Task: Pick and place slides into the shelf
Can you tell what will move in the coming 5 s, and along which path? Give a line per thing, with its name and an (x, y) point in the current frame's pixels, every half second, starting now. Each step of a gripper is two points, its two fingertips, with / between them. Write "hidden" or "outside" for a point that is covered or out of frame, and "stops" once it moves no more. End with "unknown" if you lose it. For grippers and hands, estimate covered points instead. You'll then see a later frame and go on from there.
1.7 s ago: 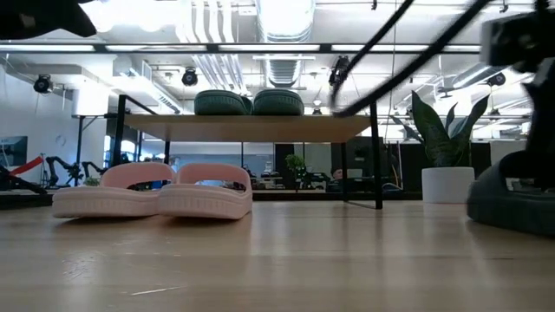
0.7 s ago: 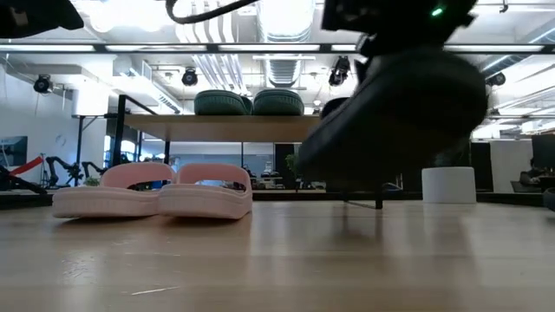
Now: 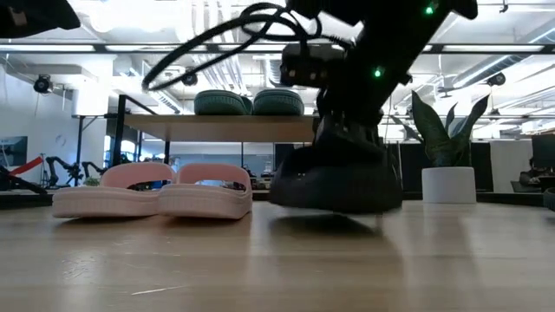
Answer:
black slide: (335, 179) (324, 184) (313, 189) stops
black slide: (551, 199) (551, 199) (551, 199) (551, 199) (551, 199) (551, 199) (551, 199) (546, 192) (520, 160) (473, 111) (464, 136)
robot's left gripper: (76, 24)/outside (71, 23)/outside (72, 21)/outside (74, 26)/outside (76, 17)/outside (78, 7)/outside stops
robot's right gripper: (309, 169)/(310, 159) (303, 157)/(306, 145) (366, 105)/(358, 102) outside outside outside outside outside (495, 129)/(495, 129) (402, 118)/(402, 118) (375, 149)/(374, 144)

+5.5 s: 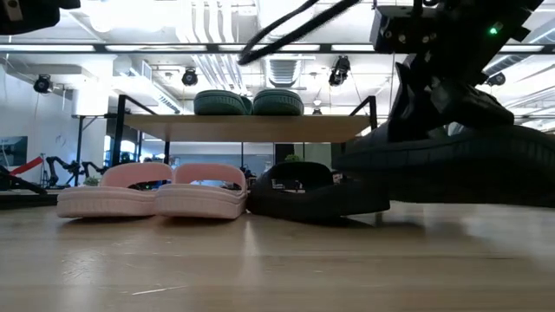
black slide: (314, 192) (313, 192) (309, 192) (284, 192) (265, 192) stops
black slide: (455, 162) (424, 169) (399, 179) (398, 174) (400, 172) (413, 183) (425, 194) (425, 194) (402, 194) (370, 194) (360, 193)
pink slide: (202, 192) (201, 192) (199, 192) (192, 192) (186, 192) stops
robot's left gripper: (76, 2)/outside (77, 1)/outside outside outside outside outside outside outside outside outside (104, 71)/(104, 51)
robot's right gripper: (390, 142)/(388, 133) (379, 150)/(379, 149) (362, 161)/(362, 160) (352, 155)/(352, 152) (358, 162)/(359, 153) (402, 166)/(393, 160) (503, 90)/(499, 103) outside (488, 217)/(489, 217) (392, 187)/(393, 188) (481, 183)/(482, 184)

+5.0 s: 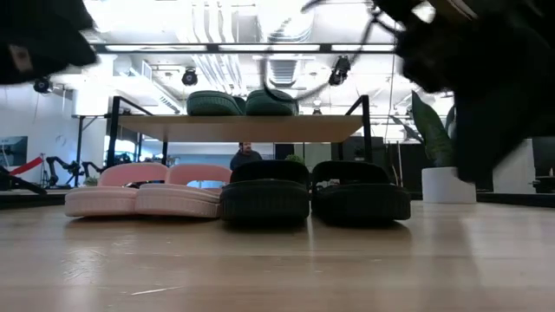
black slide: (265, 192) (268, 192) (273, 192) (277, 192) stops
black slide: (360, 193) (360, 193) (360, 193) (360, 193) (356, 193) (342, 191) stops
pink slide: (118, 192) (118, 192) (118, 192) (118, 192) (118, 192) (120, 191) (135, 191) (142, 191) stops
pink slide: (186, 192) (187, 192) (188, 192) (192, 192) (194, 191) (206, 191) (213, 190) stops
robot's left gripper: (95, 62)/(94, 38) (237, 148)/(237, 147) (268, 201)/(268, 201) (279, 179)/(279, 179) (265, 121)/(265, 121) (245, 120)/(245, 120) (211, 137)/(211, 137) (80, 163)/(80, 163) (46, 159)/(46, 159) (53, 181)/(53, 181) (84, 190)/(84, 190)
robot's right gripper: (475, 178)/(476, 179) (471, 185)/(472, 185) (402, 175)/(403, 176) (393, 167)/(393, 167) (422, 217)/(423, 217) (379, 201)/(380, 202) (371, 187)/(372, 187) (380, 183)/(381, 183) (380, 180)/(381, 180) (379, 178)/(380, 178) (375, 171)/(376, 171)

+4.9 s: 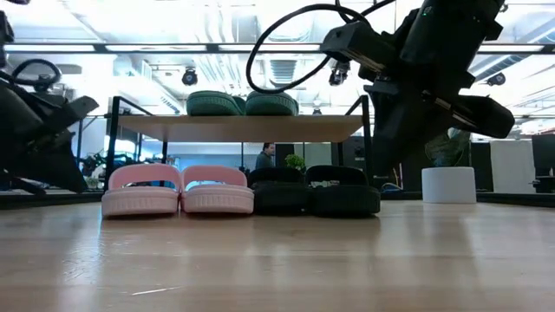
pink slide: (142, 191) (142, 191) (151, 190) (154, 190) stops
robot's left gripper: (81, 188)/(81, 188) (105, 205)/(105, 205) (112, 206)/(112, 206) (98, 169)/(98, 169) (93, 143)/(93, 143) (105, 139)/(105, 139) (118, 132)/(118, 132) (118, 132)/(118, 132) (121, 132)/(121, 132) stops
robot's right gripper: (376, 172)/(377, 172) (372, 167)/(373, 168) (376, 169)/(376, 170) (330, 141)/(331, 142) (301, 125)/(302, 126) (283, 110)/(283, 111) (238, 146)/(239, 147) (214, 167)/(215, 167) (211, 163)/(212, 163) (247, 190)/(248, 190) (238, 215)/(239, 215)

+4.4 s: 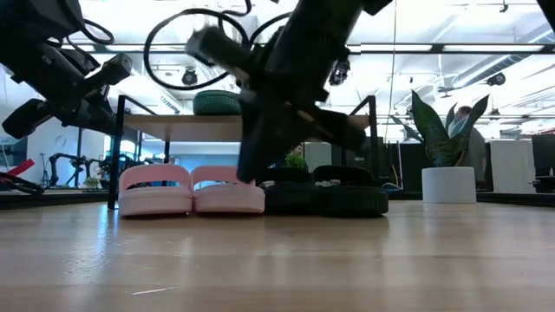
pink slide: (155, 191) (156, 191) (157, 191) (155, 191) (157, 191) (165, 190) (171, 190) stops
green slide: (222, 103) (224, 103) (225, 103) (227, 103) (229, 103) (232, 102) (235, 101) (235, 101) (235, 101) (235, 101) (240, 101)
green slide: (277, 103) (278, 103) (279, 102) (280, 102) (283, 102) (287, 102) (290, 102) (290, 102) (290, 102) (290, 102) (296, 102)
wooden shelf with black frame: (247, 147) (248, 147) (250, 147) (251, 147) (253, 147) (256, 147) (259, 147) (259, 147) (259, 147) (259, 147) (264, 147)
robot's left gripper: (121, 132)/(121, 132) (122, 132)/(122, 132) (122, 137)/(122, 137) (122, 137)/(122, 137) (125, 135)/(125, 135) (128, 136)/(128, 136) (129, 138)/(129, 138) (106, 136)/(106, 136) (94, 163)/(94, 163) (112, 166)/(112, 166) (143, 142)/(143, 142)
robot's right gripper: (244, 180)/(245, 181) (240, 214)/(240, 214) (224, 192)/(225, 193) (182, 160)/(183, 160) (109, 193)/(110, 193) (133, 197)/(134, 197) (137, 180)/(138, 180) (117, 106)/(118, 107) (194, 39)/(195, 39) outside outside

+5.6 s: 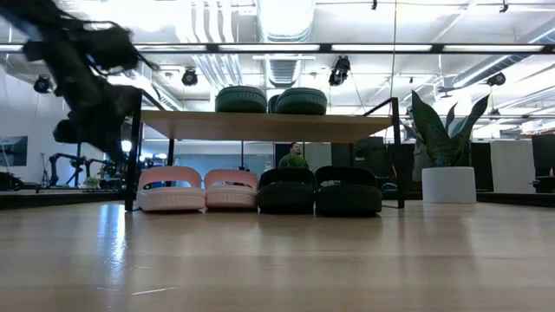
black slide: (286, 191) (286, 191) (292, 191) (294, 191) (294, 191) (298, 191) (312, 191) (312, 191) (312, 191) (315, 191) (317, 191)
black slide: (348, 192) (348, 192) (351, 192) (352, 192) (352, 192) (356, 192) (373, 192) stops
pink slide: (171, 190) (173, 189) (182, 189) (185, 189) (185, 189) (190, 189) (209, 189) stops
pink slide: (231, 189) (231, 189) (238, 189) (240, 189) (240, 189) (244, 189) (261, 189) (263, 189) stops
green slide: (241, 101) (248, 101) (254, 102) (256, 102) (256, 102) (260, 103) (277, 105) (278, 105) stops
green slide: (297, 101) (304, 102) (310, 104) (311, 104) (311, 104) (315, 104) (331, 106) (332, 106) (332, 106) (335, 105) (338, 104)
wooden shelf with black frame: (265, 146) (272, 146) (281, 147) (283, 147) (283, 147) (287, 148) (304, 149) (306, 149) stops
robot's left gripper: (121, 163)/(121, 163) (124, 192)/(124, 192) (150, 194)/(150, 194) (133, 169)/(133, 169) (133, 189)/(133, 189) (147, 206)/(147, 206) (187, 195)/(187, 195) (172, 157)/(172, 157) (169, 127)/(169, 127) (187, 115)/(187, 115) (194, 106)/(194, 106)
robot's right gripper: outside outside outside outside outside outside outside (311, 7)/(311, 7) (306, 46)/(306, 46) (253, 68)/(253, 69) (253, 77)/(253, 78)

